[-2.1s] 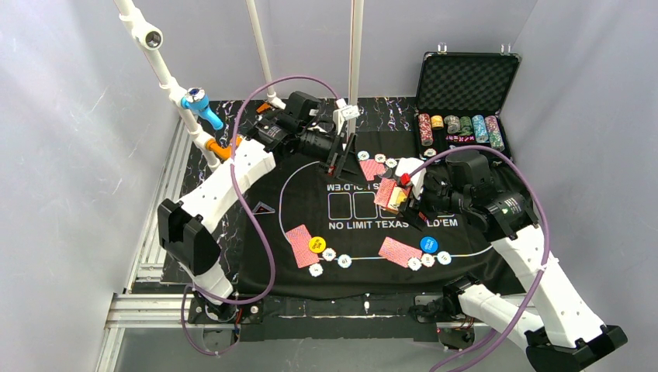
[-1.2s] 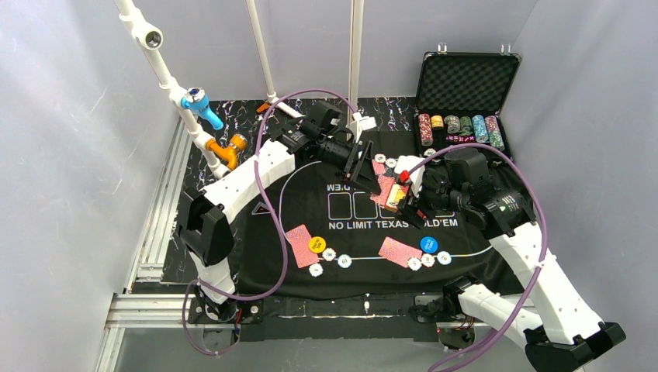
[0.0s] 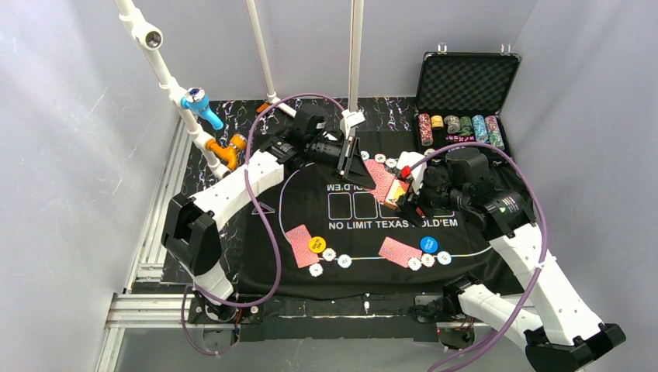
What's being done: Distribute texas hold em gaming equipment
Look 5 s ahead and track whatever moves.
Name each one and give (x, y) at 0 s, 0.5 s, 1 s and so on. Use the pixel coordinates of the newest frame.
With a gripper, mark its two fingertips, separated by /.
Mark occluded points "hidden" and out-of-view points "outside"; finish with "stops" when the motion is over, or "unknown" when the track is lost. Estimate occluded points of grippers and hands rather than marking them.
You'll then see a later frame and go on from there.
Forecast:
card deck box: (395, 193) (395, 194) (396, 195) (400, 196) (407, 194) (414, 194) (414, 194) (413, 197) (410, 200) stops
red-backed face card: (381, 182) (371, 169) (350, 160) (335, 169) hidden hidden hidden (332, 213) stops
left gripper: (373, 189)/(375, 186) (360, 175)/(363, 172) (340, 164)/(342, 161) (325, 179)/(327, 177) (323, 203)/(325, 201) (326, 220)/(329, 218) (323, 226)/(334, 222) (338, 210)/(356, 209) (363, 201)/(377, 198) (384, 201)/(392, 193) (387, 201)/(393, 195)
right gripper: (397, 207)/(404, 186) (397, 207)/(404, 187) (398, 209)/(406, 189) (403, 210)/(410, 189) (411, 208)/(418, 187) (417, 208)/(426, 188) (417, 208)/(426, 188) (415, 211)/(424, 191) (413, 215)/(421, 194) stops

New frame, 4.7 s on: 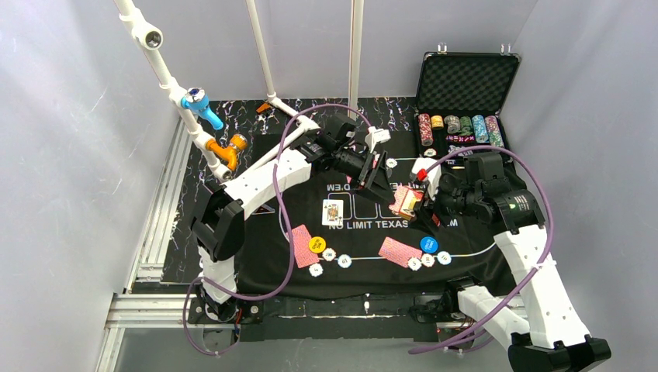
card deck box: (408, 202) (407, 200) (406, 198) (408, 198) (411, 196) (414, 195) (415, 192) (416, 190) (417, 190) (414, 192) (411, 193)
red-backed face card: (402, 200) (399, 197) (395, 194) hidden hidden hidden hidden hidden hidden hidden (359, 212)
left gripper: (386, 202)/(393, 195) (388, 200)/(393, 195) (390, 199)/(392, 195) (379, 202)/(381, 199) (365, 204)/(367, 202) (351, 207)/(353, 204) (354, 221)/(357, 220) (350, 234)/(361, 235) (347, 236)/(367, 238) (358, 215)/(376, 212) (369, 198)/(384, 191)
right gripper: (410, 217)/(417, 195) (409, 215)/(416, 193) (408, 213)/(415, 191) (411, 212)/(418, 191) (414, 210)/(422, 190) (417, 209)/(426, 189) (418, 207)/(426, 187) (419, 205)/(428, 185) (420, 204)/(428, 185) (416, 207)/(424, 186) (413, 209)/(422, 188)

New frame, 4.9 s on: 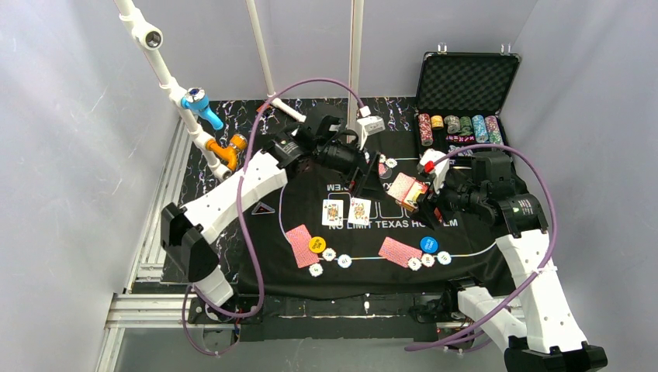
red-backed number card: (404, 188) (403, 188) (403, 189) (402, 189) (399, 186) (396, 184) (380, 179) (366, 176) (379, 185) hidden hidden
left gripper: (367, 198)/(383, 191) (375, 195)/(388, 188) (383, 192)/(393, 186) (391, 188)/(398, 183) (391, 187)/(394, 184) (385, 184)/(387, 181) (369, 178)/(371, 175) (355, 173)/(357, 171) (370, 186)/(373, 184) (379, 200)/(382, 199) (383, 214)/(390, 212)
right gripper: (413, 209)/(422, 188) (413, 209)/(422, 188) (413, 209)/(422, 188) (413, 209)/(422, 188) (413, 208)/(422, 188) (413, 208)/(422, 187) (415, 206)/(423, 186) (417, 205)/(427, 186) (421, 211)/(431, 192) stops

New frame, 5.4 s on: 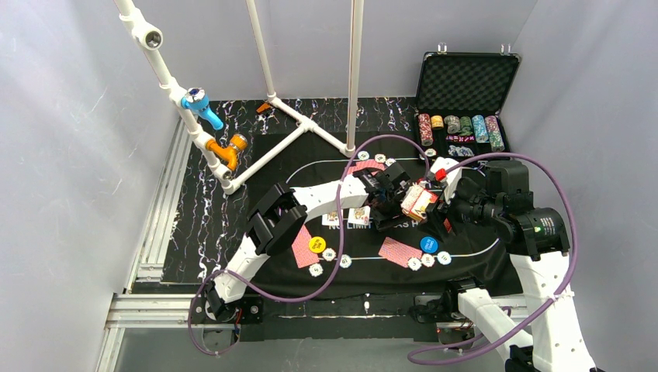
card deck box: (419, 202) (419, 204) (419, 203) (417, 198) (416, 198) (416, 198) (416, 198) (417, 194) (418, 189) stops
red-backed playing card: hidden hidden (414, 199) (412, 193) (409, 191) (405, 189) (400, 186) (401, 178) (404, 172) (400, 171) (394, 174)
left gripper: (378, 225)/(395, 219) (383, 208)/(397, 200) (369, 178)/(383, 177) (400, 193)/(410, 189) (400, 195)/(404, 191) (398, 192)/(401, 189) (397, 189)/(399, 186) (394, 185)/(397, 182) (394, 184)/(397, 180) (390, 181)/(393, 178) (382, 181)/(385, 179)
right gripper: (423, 217)/(432, 197) (423, 219)/(432, 199) (422, 217)/(431, 198) (418, 213)/(428, 193) (417, 213)/(427, 193) (417, 213)/(427, 193) (417, 213)/(427, 193) (417, 208)/(428, 189) (418, 203)/(429, 185) stops

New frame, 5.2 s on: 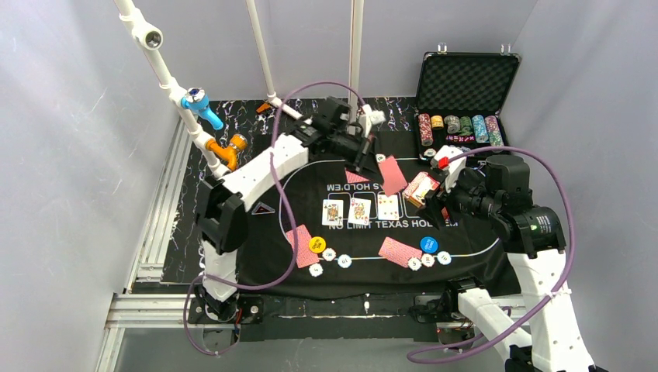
card deck box: (422, 190) (424, 193) (426, 197) (428, 199) (431, 201) (431, 203) (428, 207) (424, 211) stops
red-backed playing card: (392, 175) (400, 189) (408, 203) stops
left gripper: (379, 181)/(382, 179) (388, 193)/(391, 191) (396, 205)/(399, 203) (400, 207)/(405, 205) (400, 204)/(410, 199) (393, 199)/(405, 194) (377, 189)/(389, 188) (396, 203)/(405, 199) (406, 209)/(412, 204) (399, 198)/(406, 192) (400, 201)/(406, 195)
right gripper: (423, 204)/(434, 186) (425, 208)/(436, 189) (428, 211)/(438, 192) (430, 214)/(441, 194) (433, 215)/(443, 196) (433, 217)/(443, 198) (430, 222)/(440, 202) (425, 225)/(434, 206) stops

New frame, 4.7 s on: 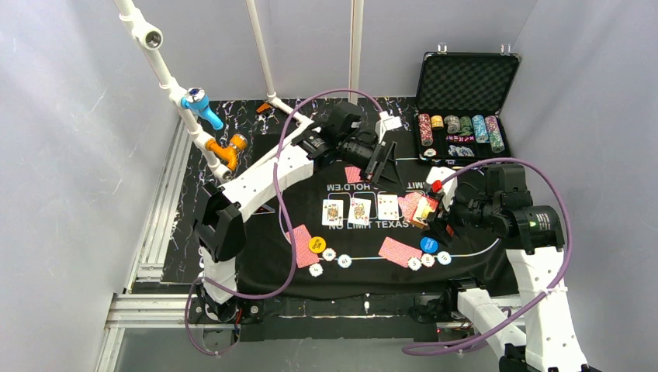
card deck box: (423, 211) (421, 206) (418, 204) (418, 202) (420, 196) (422, 191) (423, 190) (424, 192) (426, 193) (428, 197) (429, 200)
red-backed playing card: (415, 207) (414, 203) (411, 200) (411, 198) (411, 190) (411, 181) (407, 175) (396, 169) (411, 193) (420, 217) (427, 213)
left gripper: (395, 191)/(402, 185) (403, 207)/(409, 202) (395, 191)/(403, 184) (403, 201)/(408, 196) (402, 197)/(406, 192) (402, 190)/(405, 186) (395, 181)/(397, 178) (385, 174)/(388, 171) (403, 196)/(406, 194) (412, 213)/(415, 211) (419, 204)/(423, 202)
right gripper: (424, 225)/(433, 206) (423, 220)/(431, 200) (420, 218)/(429, 198) (419, 216)/(429, 196) (420, 211)/(430, 191) (422, 205)/(432, 186) (423, 205)/(433, 185) (425, 207)/(435, 187) (427, 208)/(437, 188) (429, 211)/(439, 191) (430, 215)/(440, 195)

